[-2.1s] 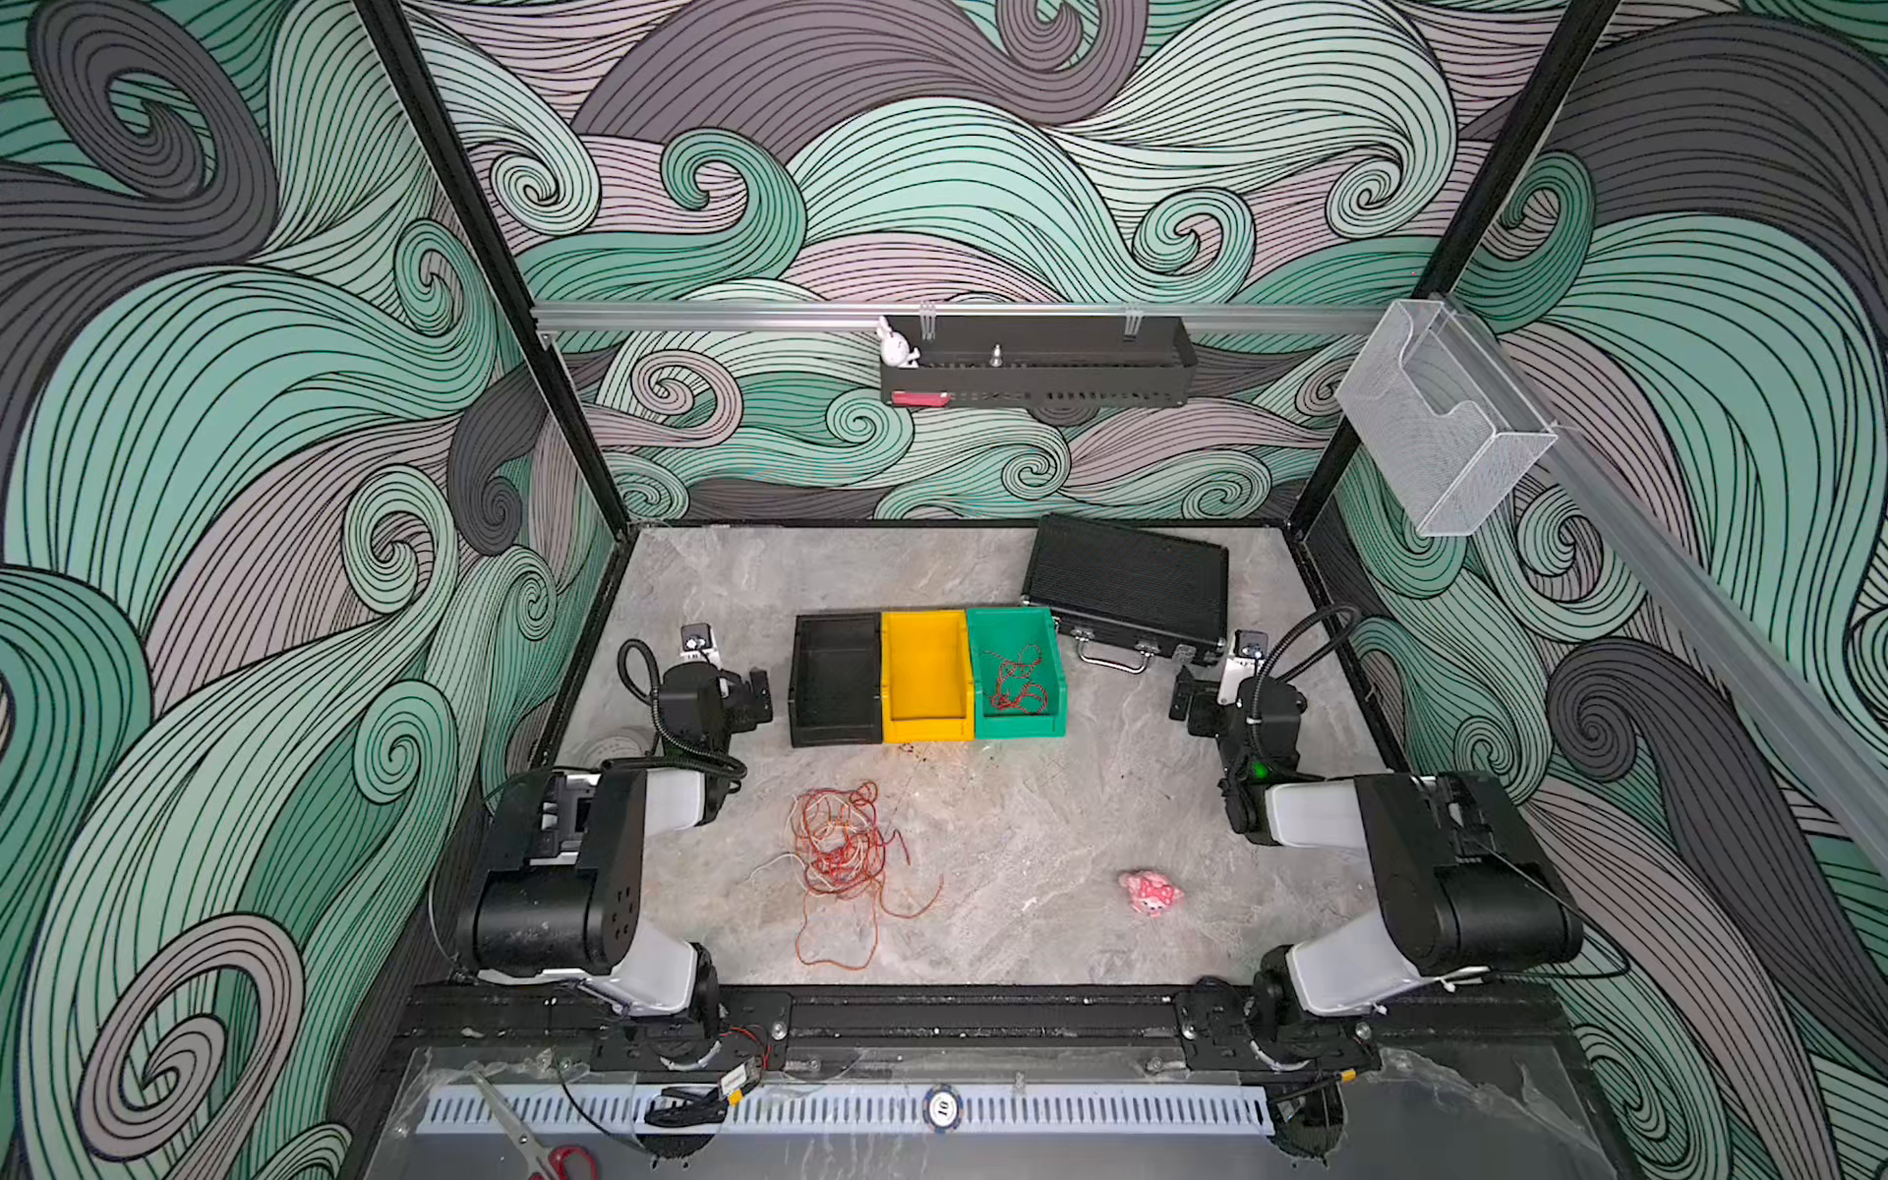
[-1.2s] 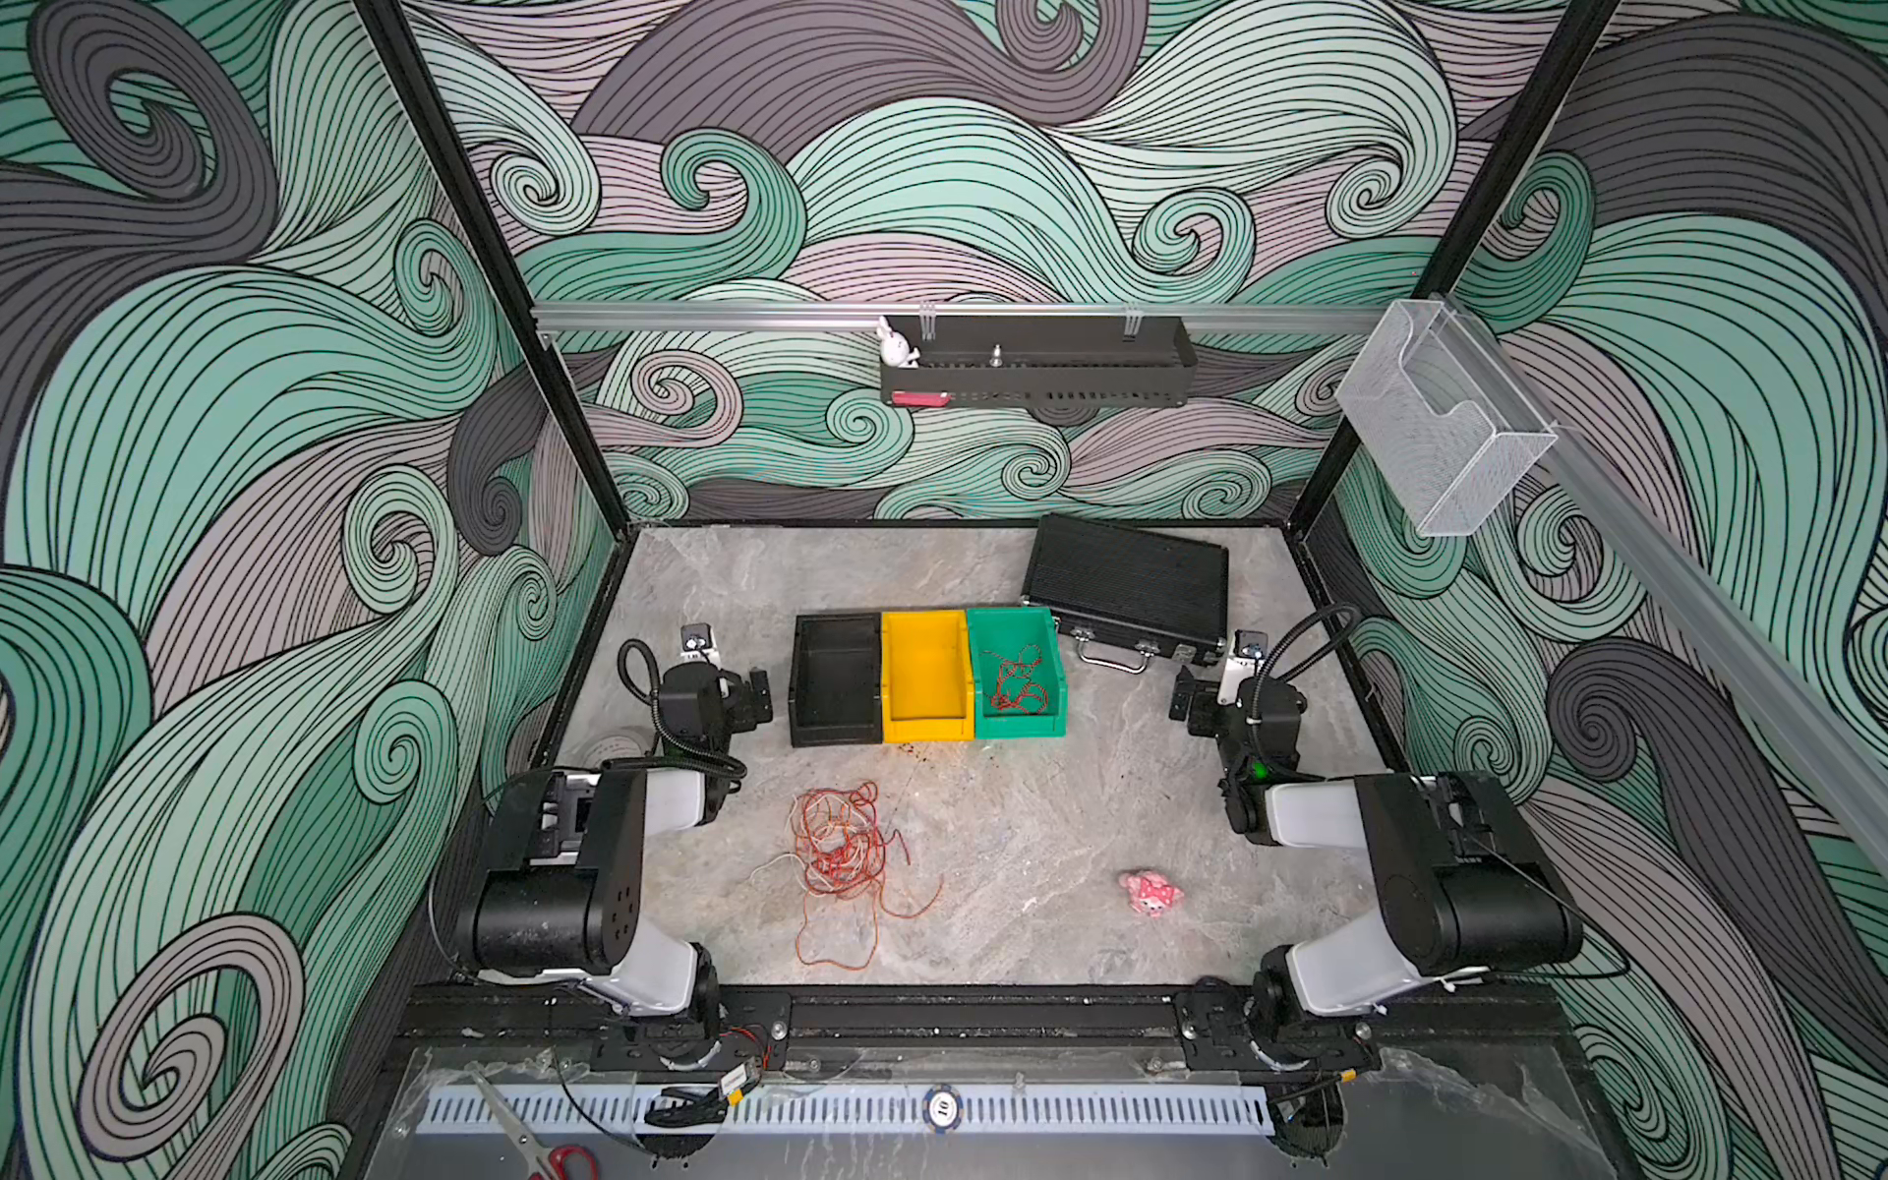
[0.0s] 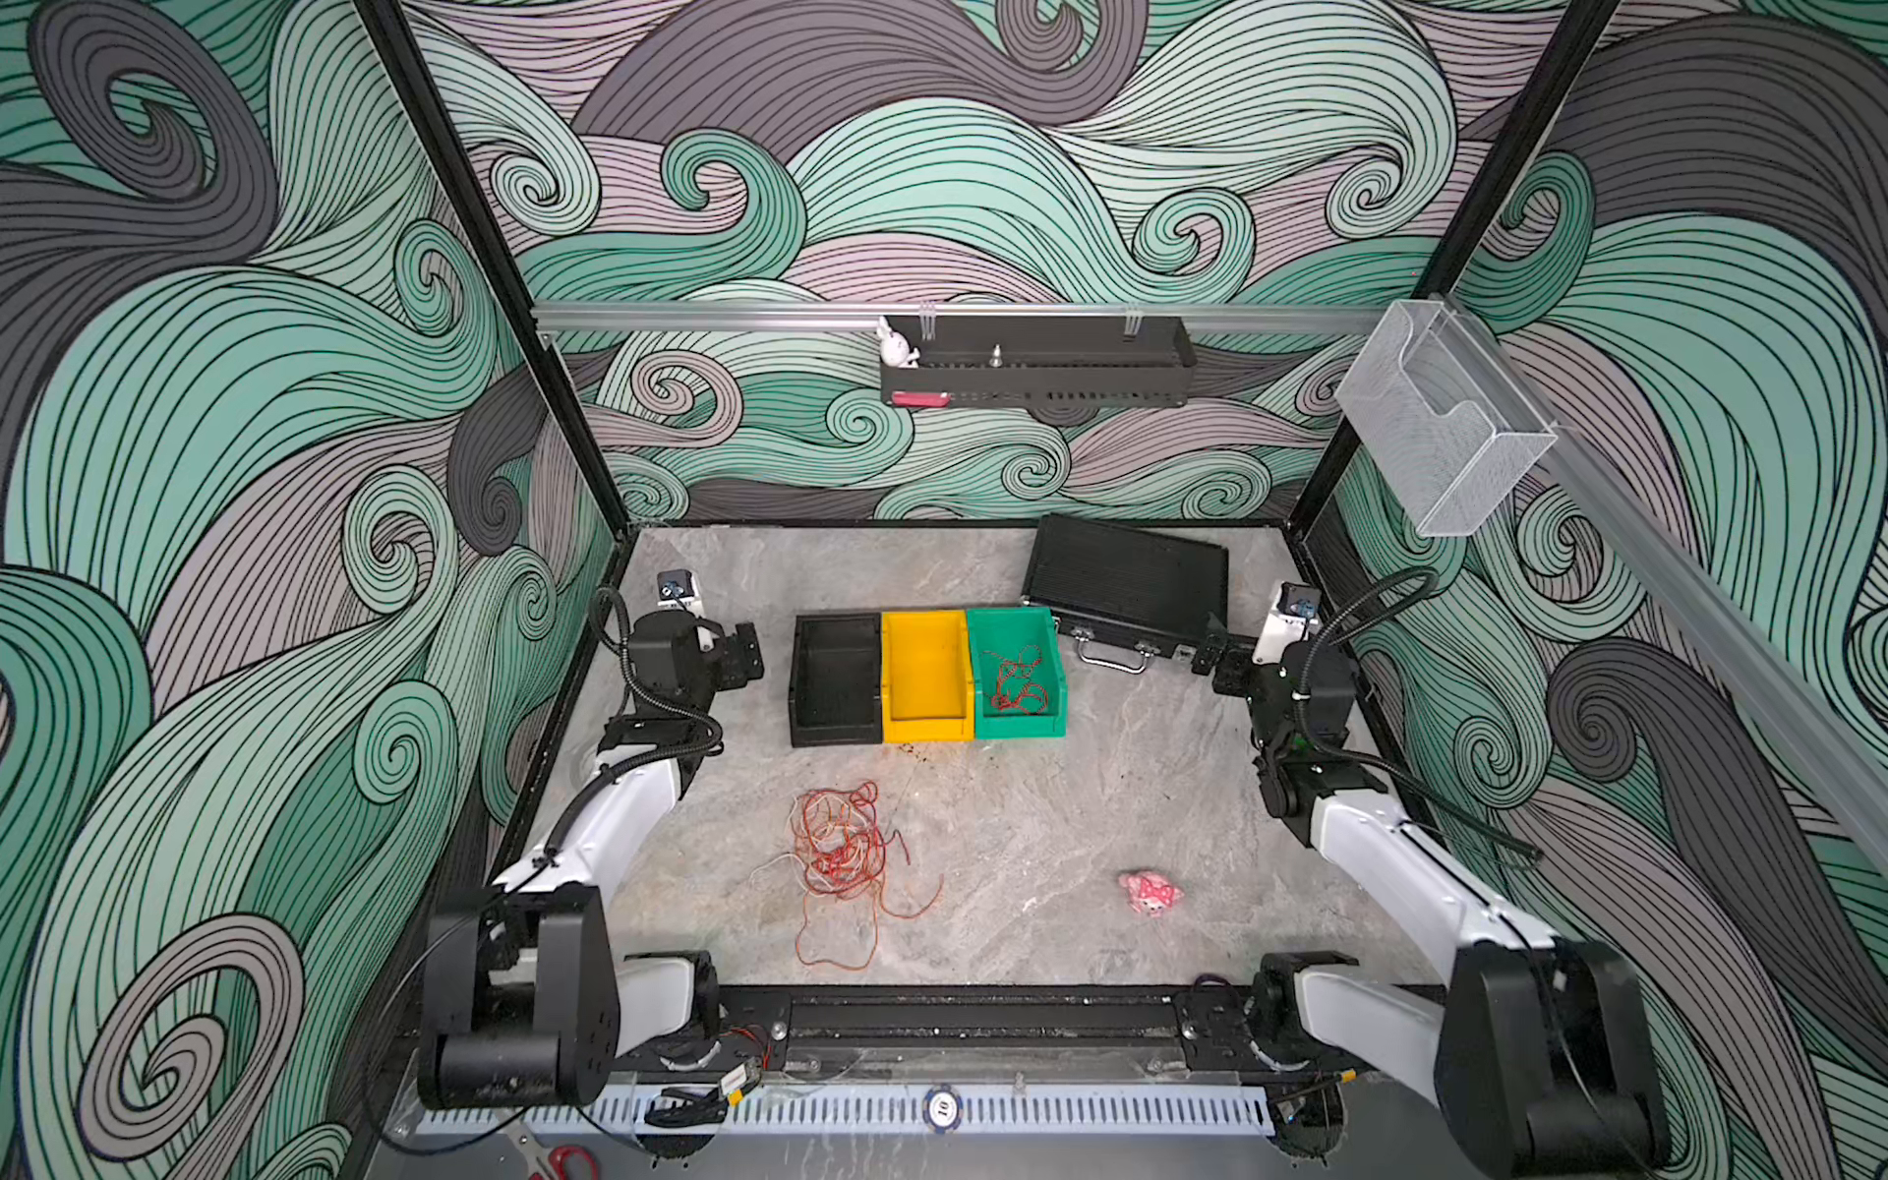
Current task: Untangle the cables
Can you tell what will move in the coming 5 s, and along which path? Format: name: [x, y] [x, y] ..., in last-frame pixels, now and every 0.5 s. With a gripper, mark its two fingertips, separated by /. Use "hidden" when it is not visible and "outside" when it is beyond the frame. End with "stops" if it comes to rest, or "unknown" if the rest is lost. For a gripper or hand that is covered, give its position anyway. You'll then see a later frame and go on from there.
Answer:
red cable: [844, 832] [844, 832] [844, 832] [844, 832] [844, 832] [844, 832] [844, 832] [851, 831] [871, 824] [893, 815] [914, 805]
red cable: [841, 850] [841, 850] [841, 850] [841, 850] [841, 850] [841, 850] [841, 850] [846, 850] [859, 848] [878, 842] [899, 834]
orange cable: [858, 882] [858, 882] [858, 882] [858, 882] [858, 882] [858, 882] [858, 882] [860, 882] [866, 881] [877, 877] [895, 866]
thin white cable: [844, 841] [844, 841] [844, 841] [844, 841] [844, 841] [844, 841] [844, 841] [846, 840] [856, 837] [871, 831] [887, 826]
robot's left gripper: [677, 637]/[745, 626] [727, 652]/[791, 630] [778, 736]/[840, 715] [770, 790]/[829, 762] [772, 818]/[825, 789] [781, 821]/[826, 794] [780, 821]/[825, 793] [780, 820]/[825, 793] [802, 813]/[845, 787] [815, 823]/[851, 800] [823, 838]/[855, 818]
robot's right gripper: [1208, 617]/[1287, 629] [1170, 643]/[1242, 650] [1078, 724]/[1142, 722] [1005, 760]/[1061, 752] [899, 787]/[945, 776] [854, 820]/[888, 810] [852, 837]/[880, 828] [878, 835]/[885, 833] [913, 812]/[914, 812] [940, 786]/[942, 786] [953, 778]/[955, 777]

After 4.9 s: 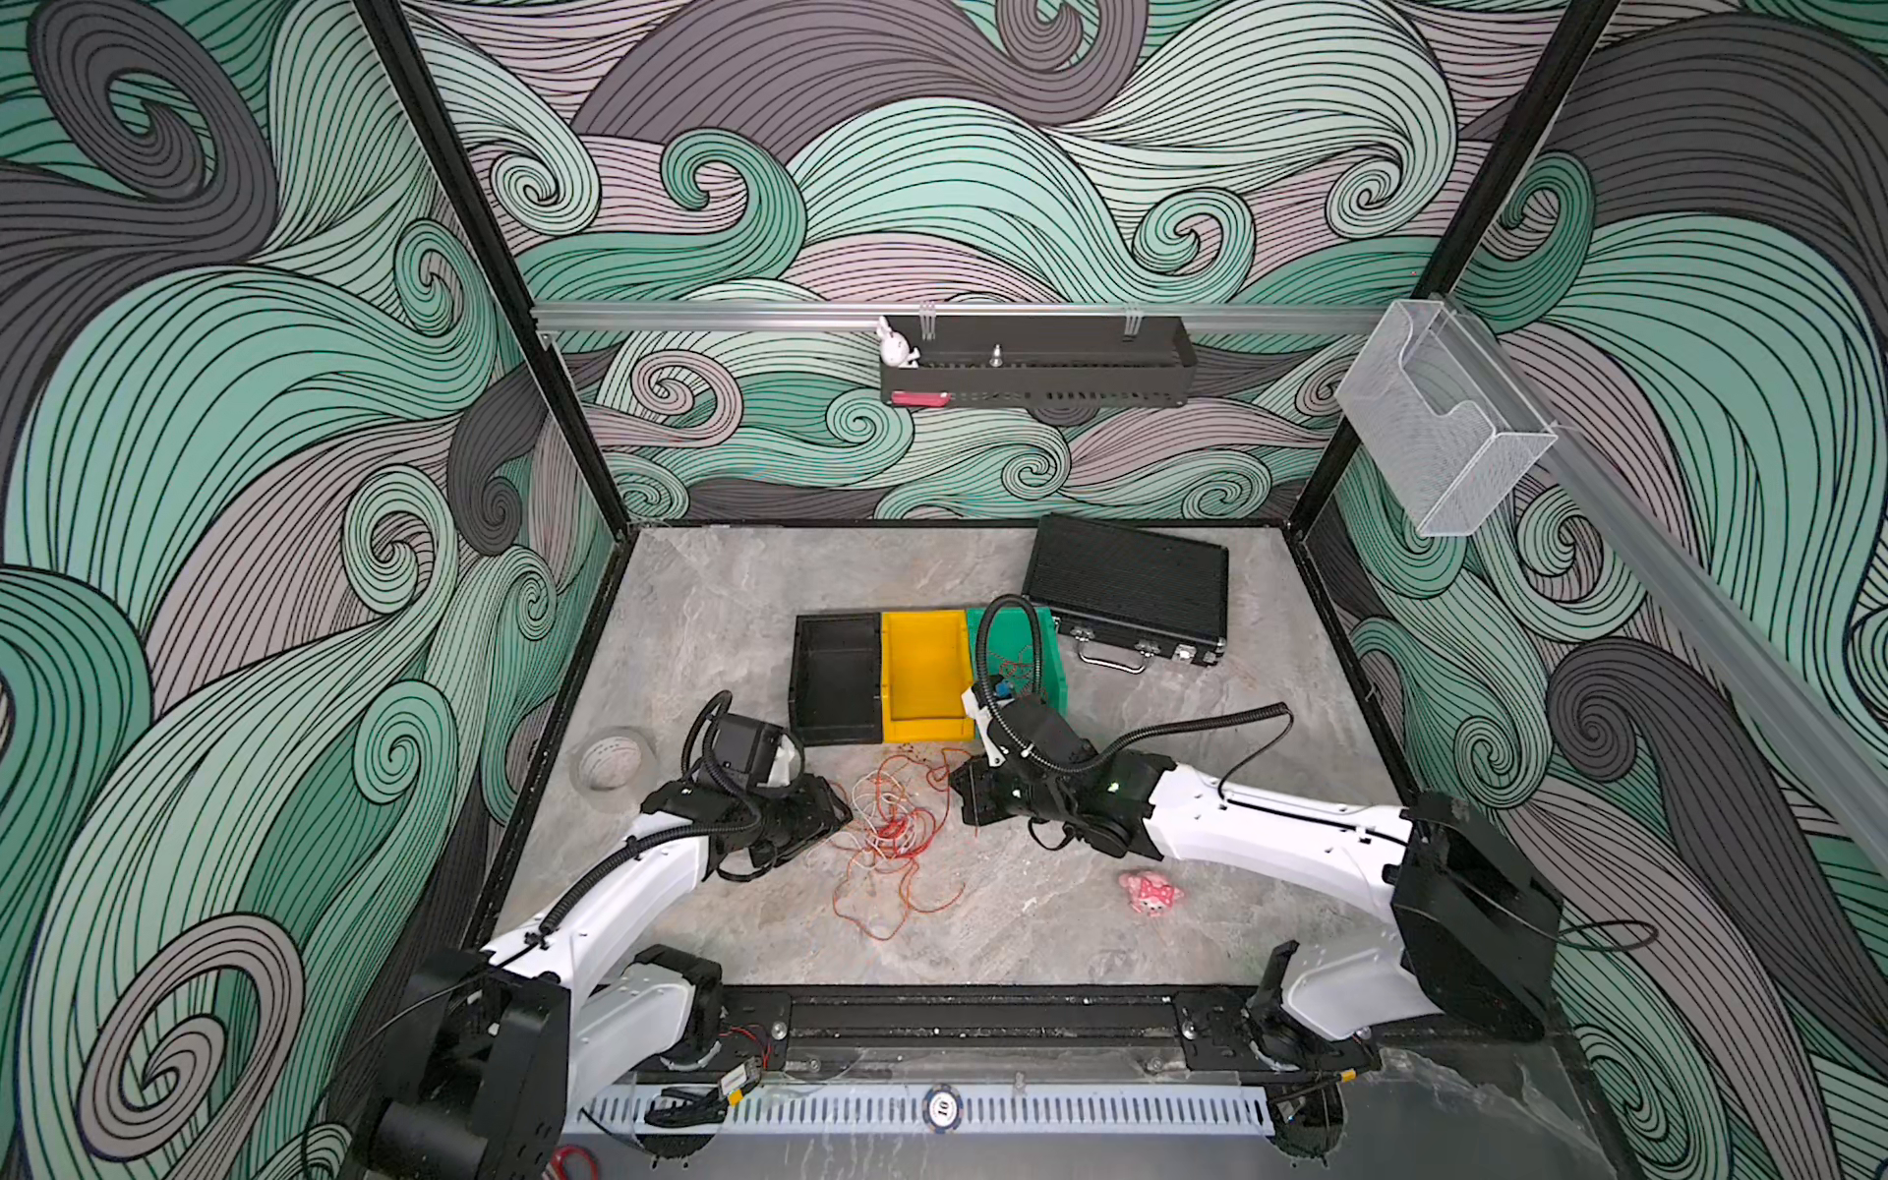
red cable: [912, 805] [922, 803] [937, 799] [977, 804] [1001, 820] [1007, 816] [1011, 812] [1012, 811] [1012, 814] [1021, 799] [1074, 770]
red cable: [897, 835] [907, 831] [922, 827] [956, 828] [969, 837] [975, 835] [981, 835] [985, 832] [985, 832] [988, 826] [1015, 805]
orange cable: [894, 867] [902, 863] [911, 858] [932, 848] [943, 853] [951, 856] [955, 858] [956, 858] [956, 858] [959, 855] [962, 835]
thin white cable: [885, 826] [893, 824] [904, 821] [930, 811] [946, 808] [954, 809] [958, 811] [961, 809] [962, 808] [965, 802] [956, 785]
robot's left gripper: [821, 835]/[851, 815] [834, 840]/[868, 820] [841, 840]/[868, 824] [849, 829]/[864, 820] [864, 800]/[897, 786] [924, 788]/[957, 803] [969, 802]/[994, 828] [946, 788]/[974, 809] [934, 808]/[958, 821] [944, 804]/[946, 805] [919, 780]/[921, 780]
robot's right gripper: [952, 779]/[954, 778] [946, 779]/[947, 778] [944, 779]/[945, 778] [992, 758]/[993, 757] [995, 765]/[997, 765] [1003, 751]/[1004, 751] [1004, 752]/[1005, 752] [1017, 750]/[1018, 750] [1019, 761]/[1020, 762] [1044, 755]/[1046, 755] [1136, 729]/[1138, 730]

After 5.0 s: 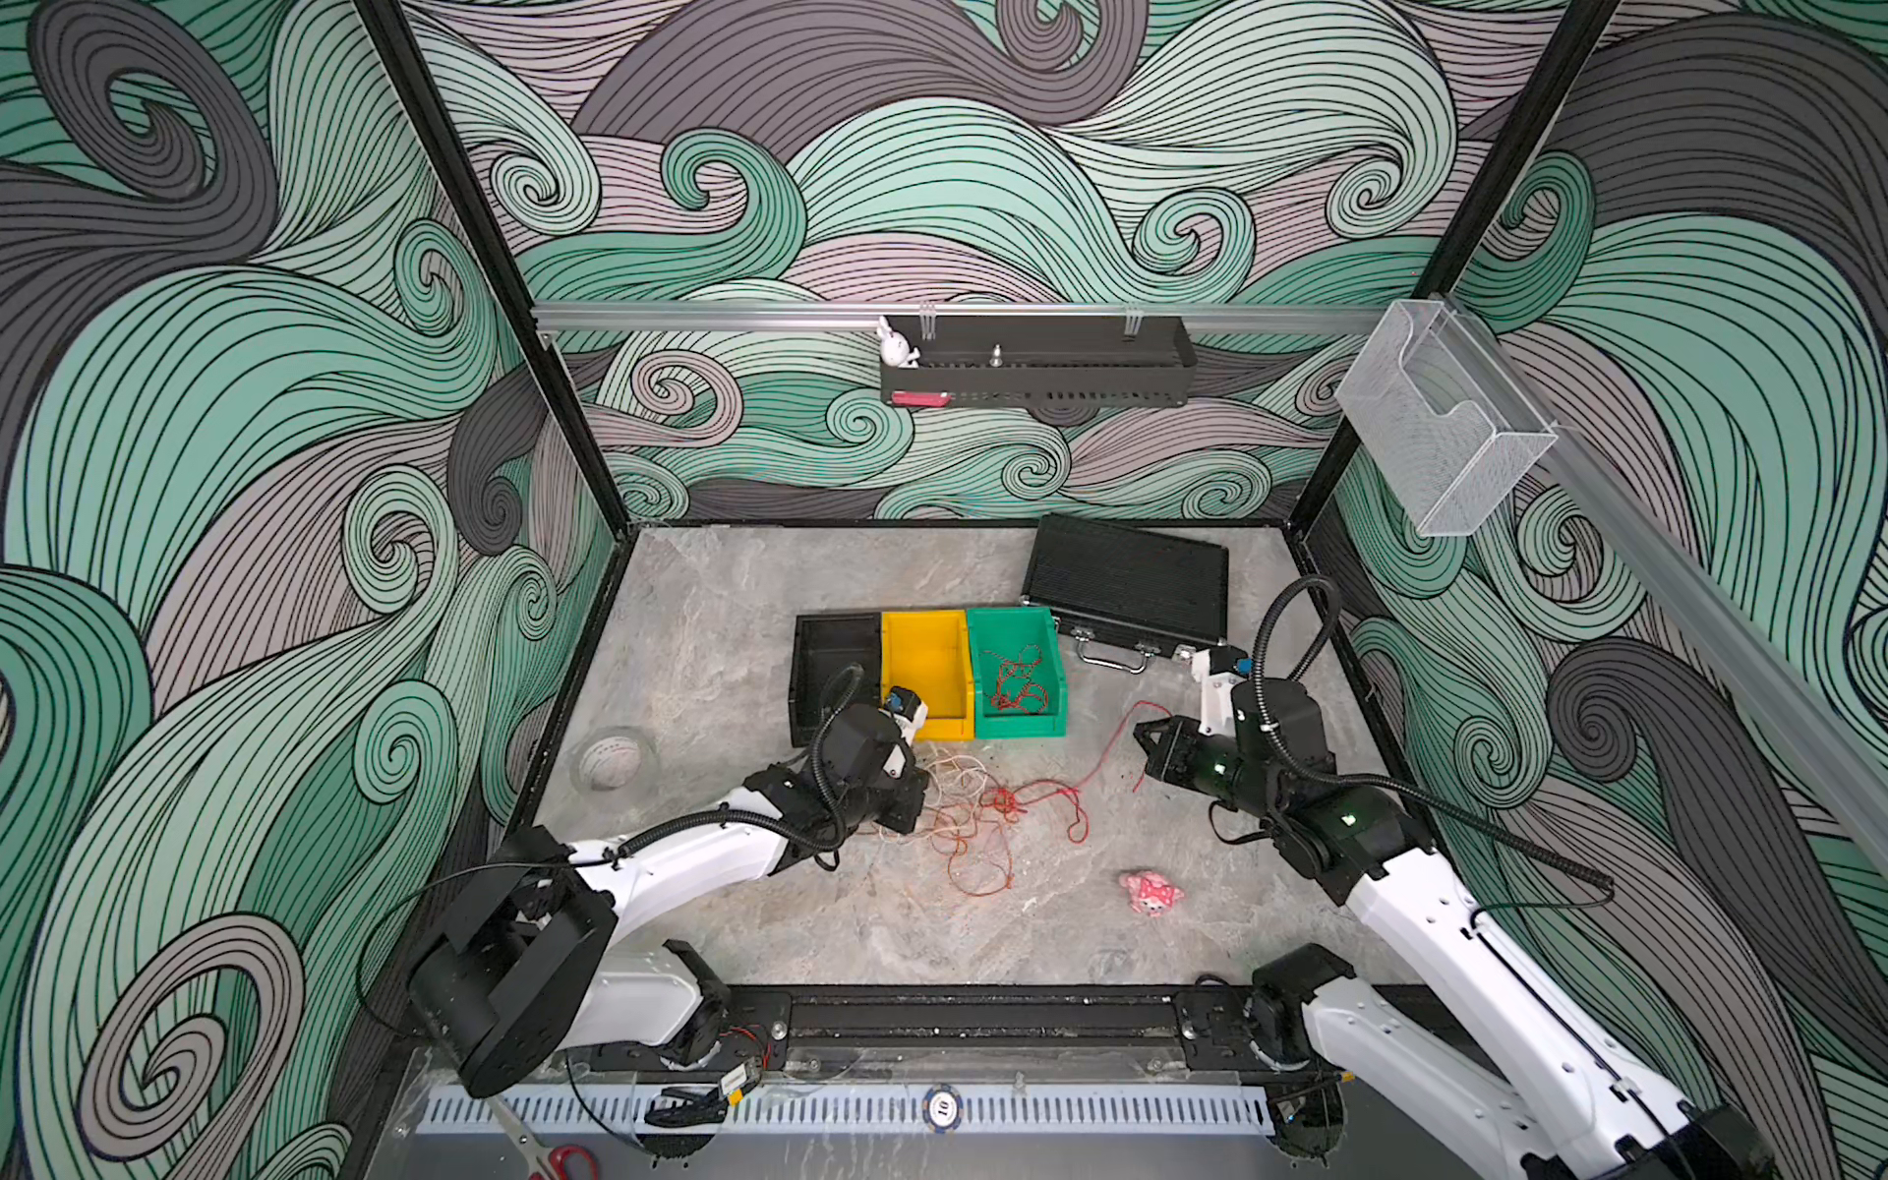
robot's left gripper: [919, 780]/[921, 780] [897, 779]/[912, 784] [921, 766]/[957, 781] [985, 787]/[1019, 804] [1028, 803]/[1055, 817] [1046, 818]/[1048, 820] [1042, 802]/[1043, 803] [1025, 788]/[1027, 789] [994, 773]/[995, 774] [965, 770]/[967, 771] [939, 774]/[940, 774]
robot's right gripper: [1136, 729]/[1138, 730] [1132, 733]/[1133, 734] [1088, 726]/[1089, 727] [1083, 725]/[1083, 725] [1090, 728]/[1091, 729] [1098, 729]/[1099, 730] [1096, 740]/[1097, 741] [1079, 793]/[1081, 793] [1100, 793]/[1102, 793] [1132, 772]/[1133, 772] [1163, 767]/[1164, 767]

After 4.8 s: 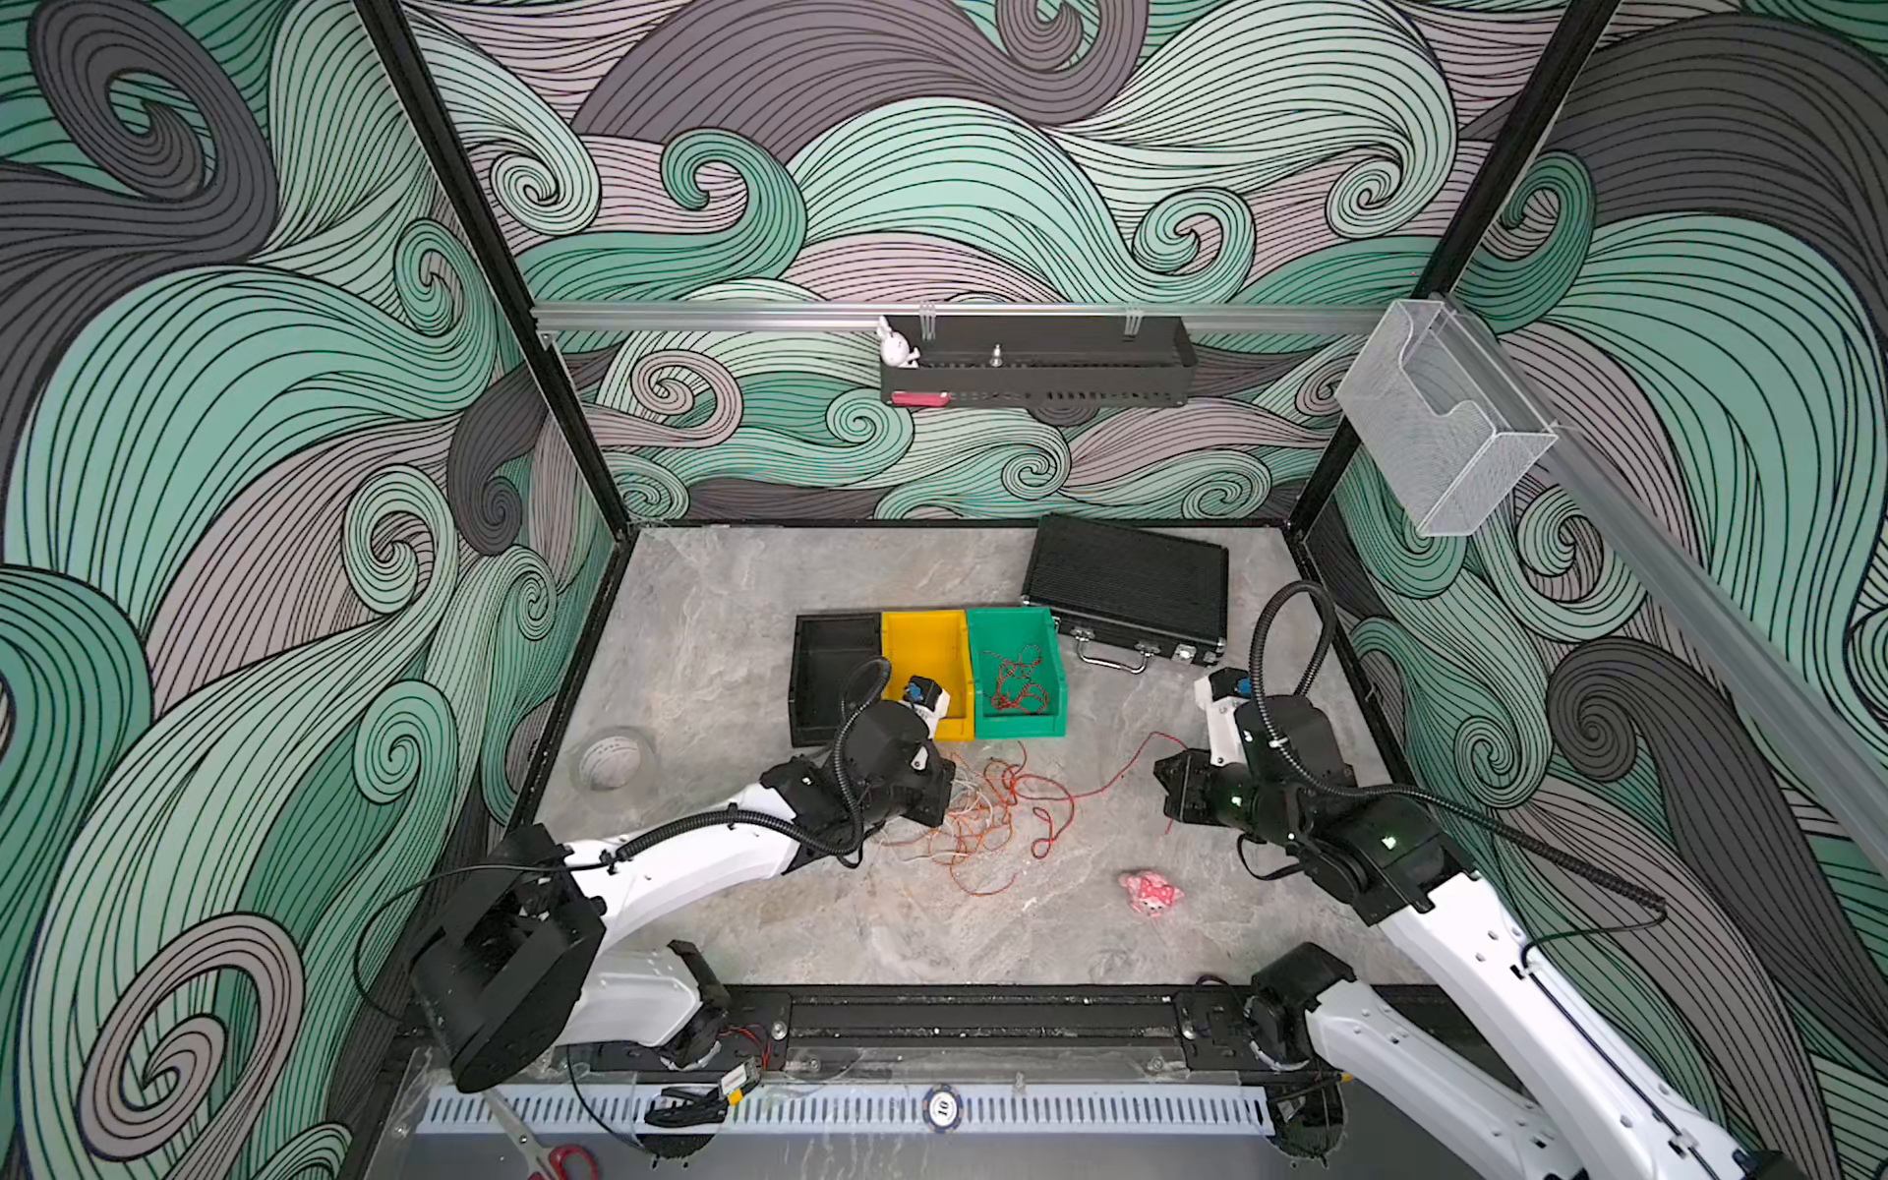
red cable: [1097, 776] [1074, 789] [1040, 808] [1048, 813] [1062, 789] [1075, 752] [1047, 705] [1024, 681] stops
robot's left gripper: [947, 771]/[948, 772] [950, 776]/[951, 776] [989, 768]/[991, 768] [983, 750]/[984, 751] [969, 766]/[970, 766] [947, 786]/[950, 786] [924, 781]/[962, 790] [909, 795]/[948, 802] stops
robot's right gripper: [1157, 768]/[1158, 768] [1099, 773]/[1101, 773] [1024, 819]/[1025, 818] [1048, 844]/[1049, 844] [1081, 791]/[1083, 791] [1096, 731]/[1098, 731] [1064, 667]/[1066, 667] [1031, 624]/[1032, 624] [1008, 652]/[1009, 652] [1002, 665]/[1022, 661] [1013, 650]/[1044, 642]

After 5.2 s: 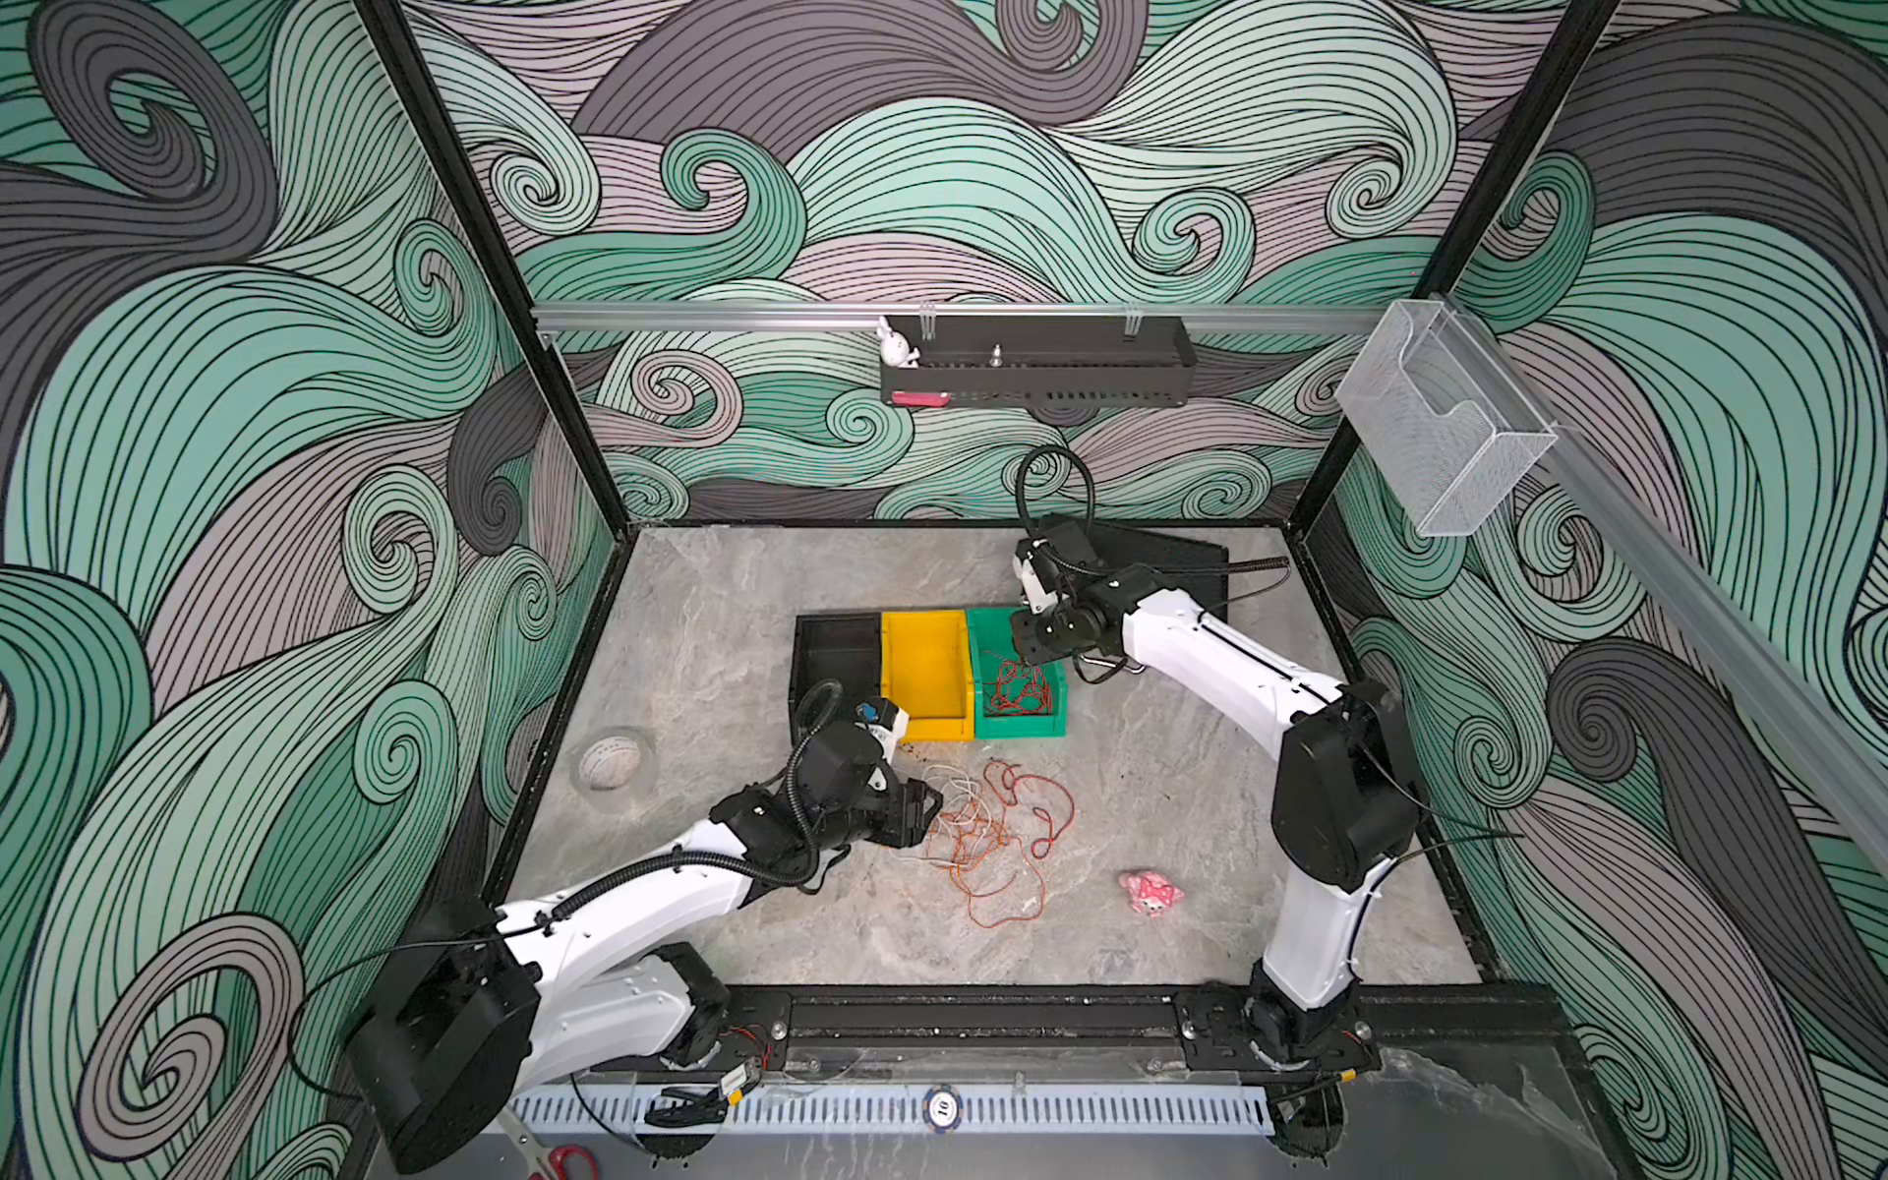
red cable: [1024, 808] [1024, 808] [1024, 808] [1021, 805] [1018, 799] [1015, 767] [988, 720] [917, 684] [926, 671] stops
robot's left gripper: [901, 792]/[940, 800] [908, 792]/[946, 802] [919, 800]/[957, 811] [917, 798]/[955, 809] [913, 793]/[952, 803] [905, 790]/[944, 800] [877, 775]/[918, 777] [850, 779]/[890, 777] stops
robot's right gripper: [1017, 643]/[1048, 635] [1040, 686]/[1071, 679] [1036, 782]/[1078, 772] [1025, 817]/[1056, 808] [1046, 813]/[1048, 812] [1050, 773]/[1052, 772] [1018, 725]/[1020, 724] [943, 687]/[944, 687] [931, 668]/[932, 668] [937, 679]/[939, 679] [930, 661]/[932, 661]

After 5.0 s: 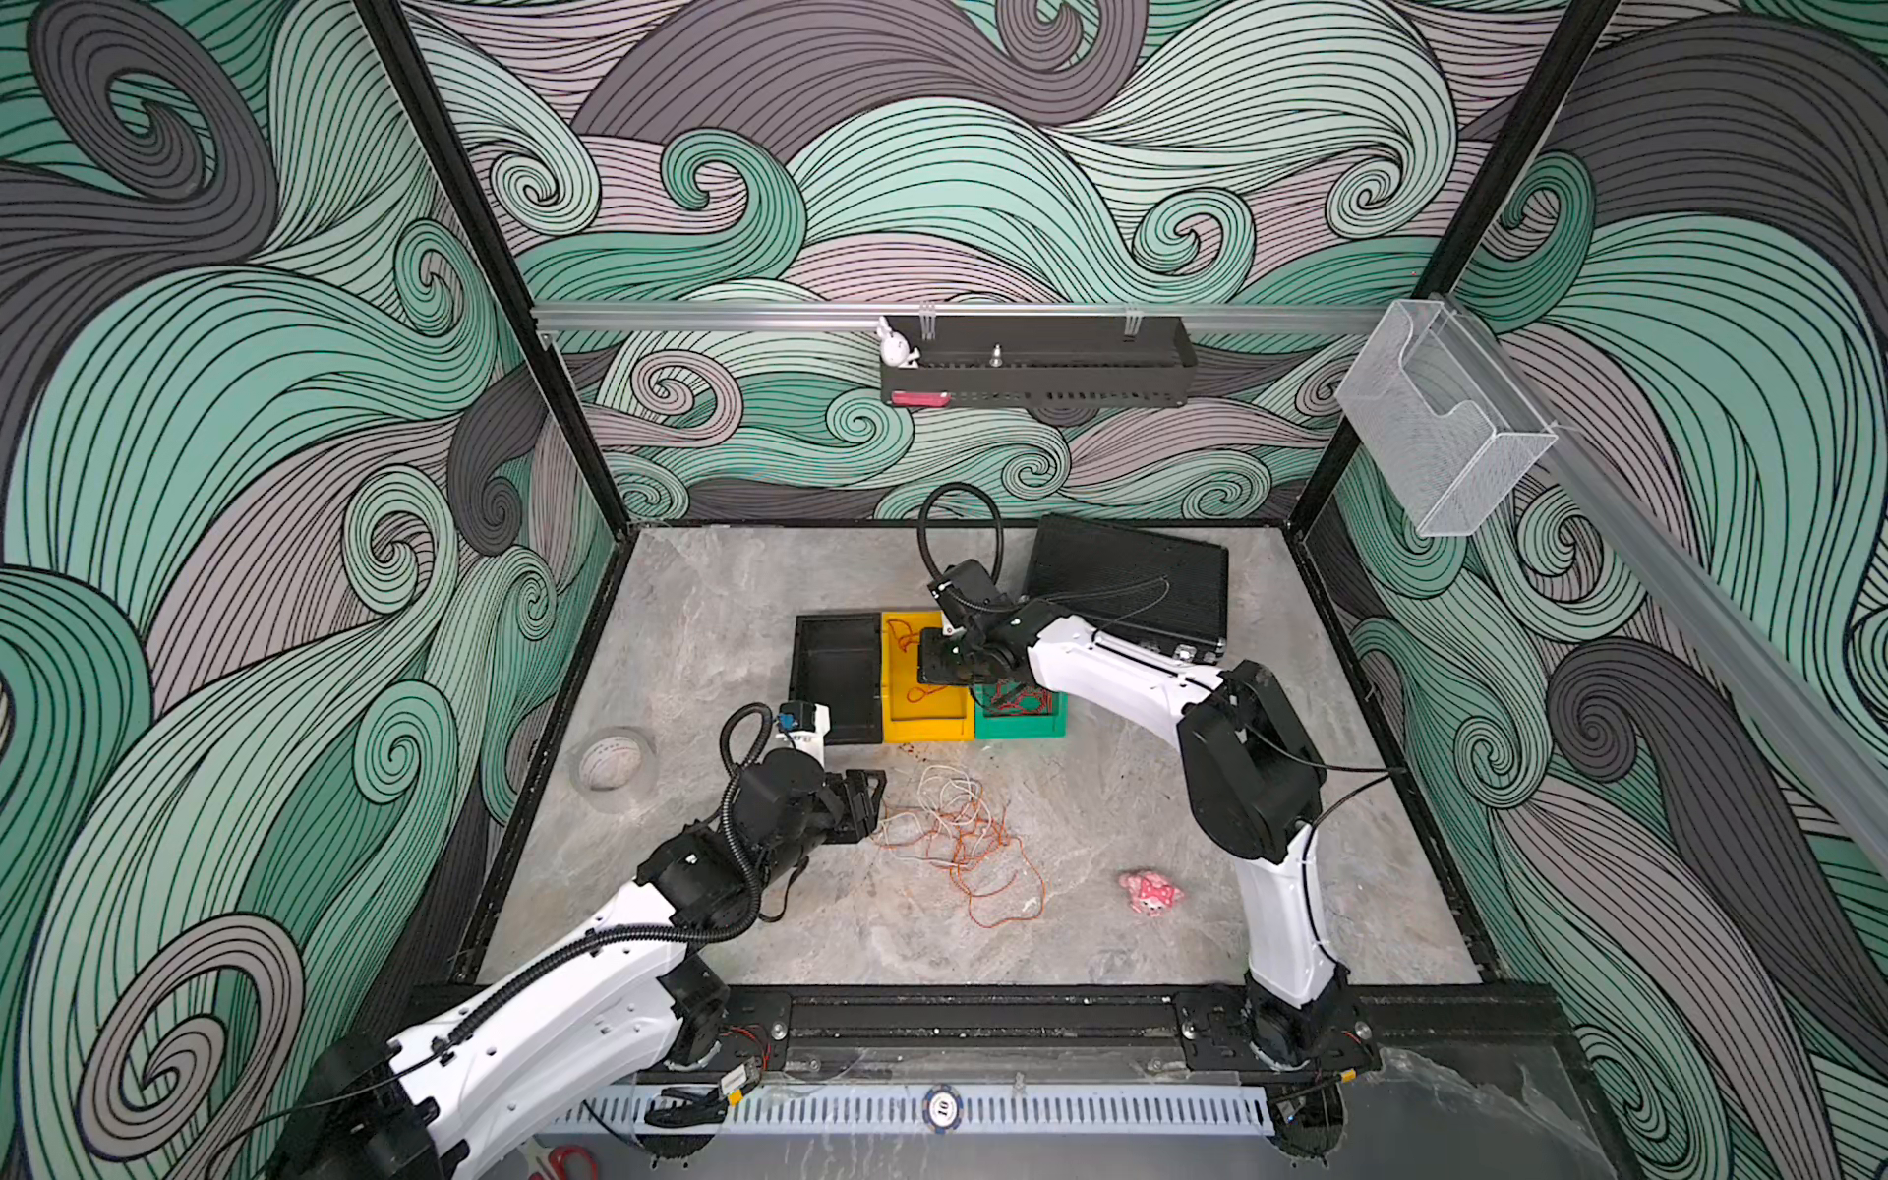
red cable: [926, 670] [926, 673] [945, 633] [968, 608] [991, 645] [1012, 678] stops
robot's left gripper: [843, 779]/[883, 776] [843, 779]/[883, 776] [843, 779]/[883, 776] [842, 778]/[882, 774] [842, 778]/[882, 775] [843, 780]/[883, 776] [843, 780]/[883, 776] [862, 784]/[902, 783] [888, 819]/[928, 822] [901, 832]/[941, 836] [920, 825]/[939, 827]
robot's right gripper: [929, 664]/[931, 664] [935, 683]/[937, 683] [937, 645]/[939, 645] [1004, 613]/[1006, 613] [1020, 669]/[1022, 668] [1029, 669]/[1031, 669] [1008, 670]/[1032, 667] [1030, 635]/[1058, 632] [1040, 791]/[1070, 787] [1007, 871]/[1025, 866] [1029, 841]/[1036, 839]

